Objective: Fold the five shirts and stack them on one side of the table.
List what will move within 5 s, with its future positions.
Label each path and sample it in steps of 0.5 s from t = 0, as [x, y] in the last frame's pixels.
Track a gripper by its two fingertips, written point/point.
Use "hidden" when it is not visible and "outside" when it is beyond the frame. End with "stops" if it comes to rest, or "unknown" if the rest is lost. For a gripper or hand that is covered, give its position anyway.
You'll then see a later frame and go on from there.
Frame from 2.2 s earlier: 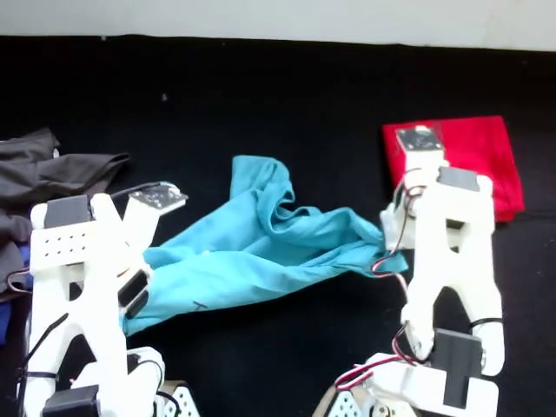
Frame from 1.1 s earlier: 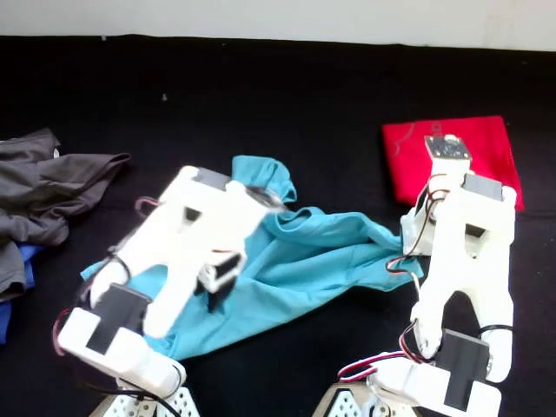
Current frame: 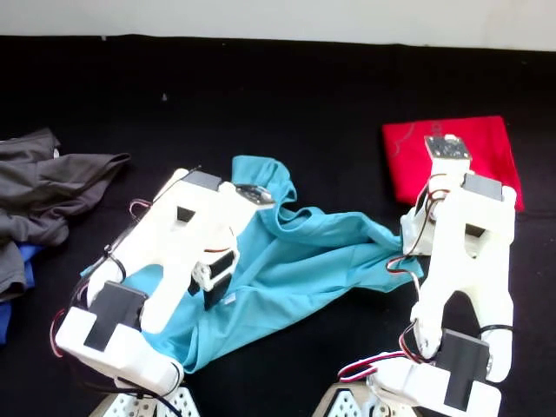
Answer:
turquoise T-shirt: [243, 268] [243, 268] [243, 268] [253, 228] [264, 189] [270, 201] [275, 212] stops
left gripper: [189, 298]/[209, 311] [199, 303]/[214, 318] [206, 317]/[214, 322] [190, 266]/[197, 271] [174, 214]/[181, 220] [188, 241]/[198, 249] [194, 273]/[214, 290] [223, 277]/[243, 294] [237, 279]/[247, 287] [234, 270]/[242, 275] [219, 255]/[227, 260]
right gripper: [406, 252]/[413, 255] [406, 252]/[413, 255] [406, 252]/[413, 255] [419, 193]/[427, 195] [433, 133]/[442, 136] [420, 125]/[428, 127] [413, 135]/[422, 138] [412, 137]/[420, 140] [412, 137]/[420, 140] [412, 137]/[420, 140] [401, 140]/[411, 142]

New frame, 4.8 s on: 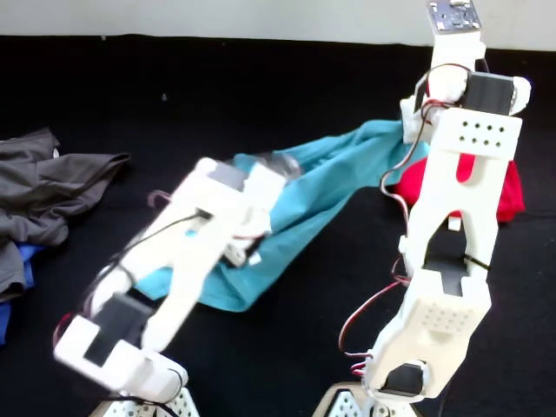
turquoise T-shirt: [277, 212] [272, 210] [267, 208] [262, 208] [257, 215] [257, 215] [257, 215] [257, 213] [258, 198] [281, 156] [287, 169]
left gripper: [231, 262]/[239, 268] [201, 243]/[209, 248] [171, 224]/[179, 228] [147, 209]/[155, 212] [148, 210]/[156, 214] [147, 210]/[155, 214] [147, 210]/[155, 214] [143, 205]/[151, 208] [123, 177]/[132, 181] [76, 130]/[87, 131] [44, 124]/[57, 126]
right gripper: [412, 137]/[420, 140] [385, 143]/[396, 145] [359, 148]/[371, 149] [337, 164]/[352, 164] [330, 222]/[354, 217] [328, 234]/[345, 229] [327, 245]/[336, 242] [345, 220]/[354, 217] [370, 152]/[381, 149] [465, 51]/[486, 50] [509, 16]/[533, 16]

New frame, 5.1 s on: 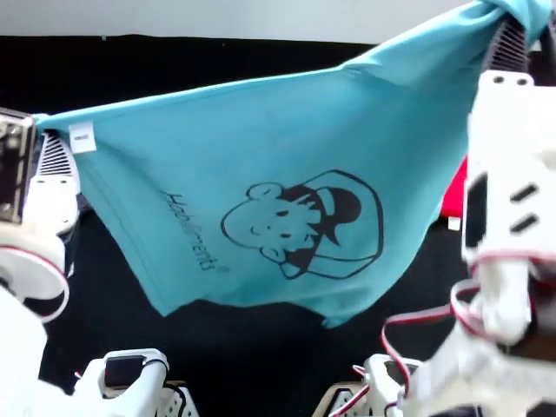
turquoise T-shirt: [287, 174] [287, 189] [279, 212] [267, 190] [247, 180] [238, 191] [242, 226] stops
left gripper: [38, 125]/[51, 127] [12, 172]/[26, 174] [24, 175]/[37, 177] [85, 116]/[95, 119] [108, 83]/[117, 86] [107, 94]/[116, 96] [133, 183]/[141, 186] [135, 188]/[143, 190] [135, 188]/[143, 190] [129, 189]/[137, 192] [122, 191]/[130, 194]
right gripper: [514, 12]/[539, 12] [525, 70]/[550, 72] [510, 110]/[526, 111] [442, 85]/[454, 85] [388, 67]/[399, 67] [369, 82]/[381, 82] [328, 184]/[349, 182] [311, 217]/[336, 214] [314, 208]/[332, 201] [326, 211]/[340, 205] [338, 214]/[347, 209]

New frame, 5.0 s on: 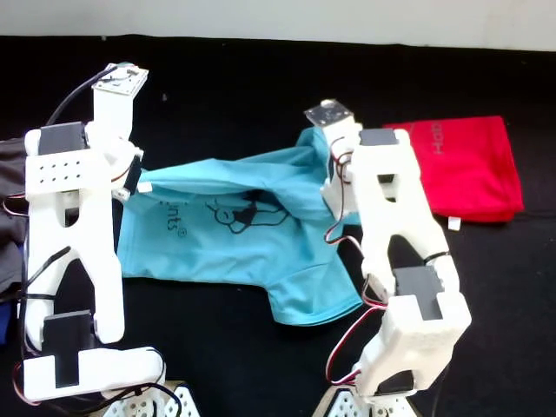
turquoise T-shirt: [243, 226] [249, 226] [252, 226] [258, 216] [268, 200] [278, 184] [289, 162] [286, 202] [284, 210] [273, 183] [263, 196]
left gripper: [122, 191]/[130, 194] [152, 190]/[160, 193] [166, 189]/[174, 193] [158, 178]/[166, 181] [142, 158]/[152, 161] [127, 139]/[138, 141] [76, 131]/[88, 132] [24, 154]/[38, 155] [48, 140]/[61, 141] [101, 95]/[112, 97] [128, 106]/[137, 109]
right gripper: [338, 214]/[347, 209] [350, 211]/[360, 207] [357, 210]/[367, 207] [376, 174]/[386, 171] [403, 113]/[416, 111] [431, 53]/[446, 51] [491, 22]/[511, 23] [540, 78]/[549, 84] [514, 59]/[527, 62] [443, 39]/[459, 38] [372, 114]/[383, 113]

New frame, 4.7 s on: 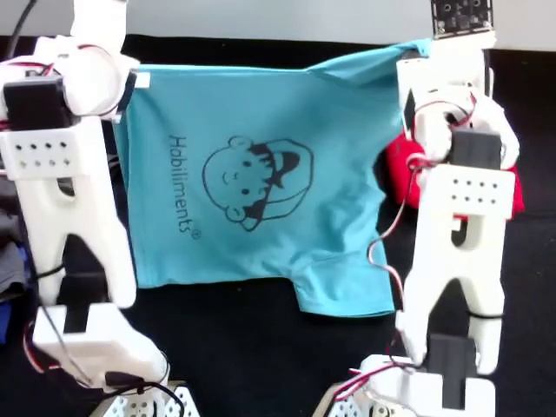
turquoise T-shirt: [265, 177] [262, 208] [264, 217] [264, 217] [266, 231] [265, 232] [265, 233] [265, 233] [264, 235] [264, 235] [254, 223]
left gripper: [117, 79]/[127, 82] [135, 124]/[143, 127] [146, 173]/[155, 175] [126, 165]/[135, 168] [127, 240]/[135, 242] [130, 252]/[139, 255] [133, 264]/[142, 267] [125, 261]/[138, 265] [103, 219]/[126, 226] [149, 217]/[168, 224] [135, 208]/[149, 213]
right gripper: [414, 54]/[426, 53] [344, 155]/[355, 153] [347, 202]/[356, 199] [370, 169]/[380, 167] [369, 237]/[379, 235] [371, 270]/[381, 268] [372, 297]/[382, 294] [370, 289]/[384, 285] [361, 248]/[385, 240] [341, 193]/[362, 189] [345, 179]/[359, 175]

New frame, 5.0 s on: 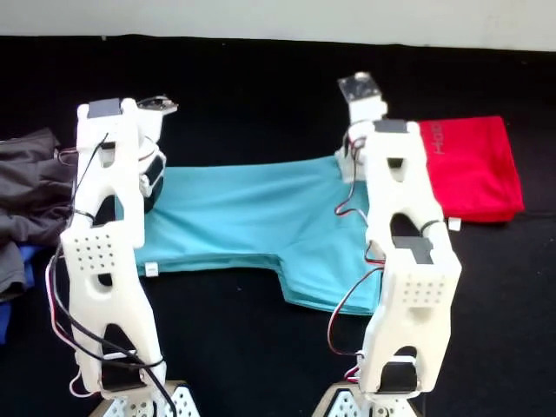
turquoise T-shirt: [254, 223] [248, 222] [248, 222] [248, 222] [248, 222] [248, 222] [248, 221] [244, 214] [242, 212] stops
left gripper: [135, 208]/[149, 213] [113, 199]/[127, 203] [115, 237]/[128, 240] [119, 257]/[131, 260] [119, 260]/[130, 263] [119, 261]/[130, 264] [119, 261]/[130, 264] [119, 260]/[130, 263] [116, 254]/[128, 258] [113, 249]/[126, 252] [110, 240]/[128, 242]
right gripper: [345, 179]/[359, 175] [345, 172]/[360, 169] [310, 253]/[330, 245] [300, 299]/[319, 287] [300, 318]/[318, 302] [302, 330]/[318, 313] [311, 296]/[319, 290] [320, 240]/[329, 234] [322, 199]/[336, 192] [324, 159]/[343, 151] [337, 181]/[357, 171]

